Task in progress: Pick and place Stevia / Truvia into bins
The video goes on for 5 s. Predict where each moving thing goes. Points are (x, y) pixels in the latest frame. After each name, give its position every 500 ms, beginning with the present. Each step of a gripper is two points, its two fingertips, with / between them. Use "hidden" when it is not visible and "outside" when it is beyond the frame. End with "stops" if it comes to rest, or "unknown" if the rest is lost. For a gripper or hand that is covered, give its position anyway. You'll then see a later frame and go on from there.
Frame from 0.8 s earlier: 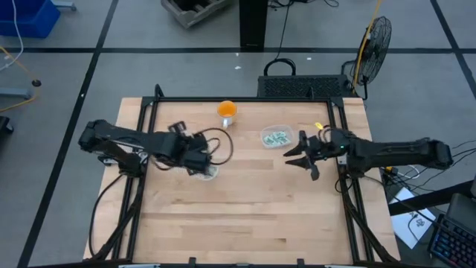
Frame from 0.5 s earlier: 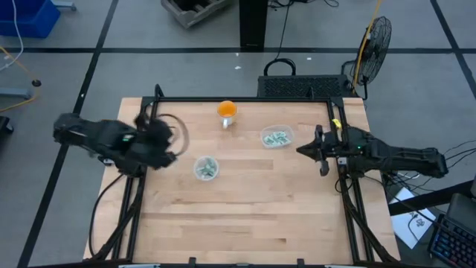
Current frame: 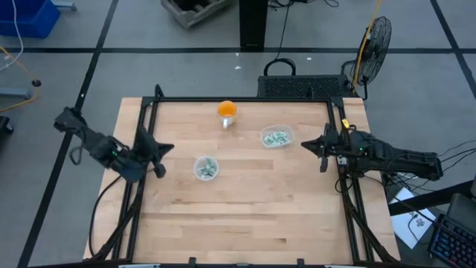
robot's left gripper: (173, 143)/(174, 144) (185, 176)/(185, 176) (194, 161)/(194, 161) (181, 153)/(181, 154) (182, 158)/(182, 160) stops
robot's right gripper: (303, 143)/(303, 143) (300, 145)/(300, 145) (300, 146)/(300, 146) (300, 147)/(300, 147) (299, 149)/(299, 149) (296, 150)/(296, 150) (294, 155)/(294, 155) (295, 160)/(295, 160) (296, 159)/(296, 159) stops

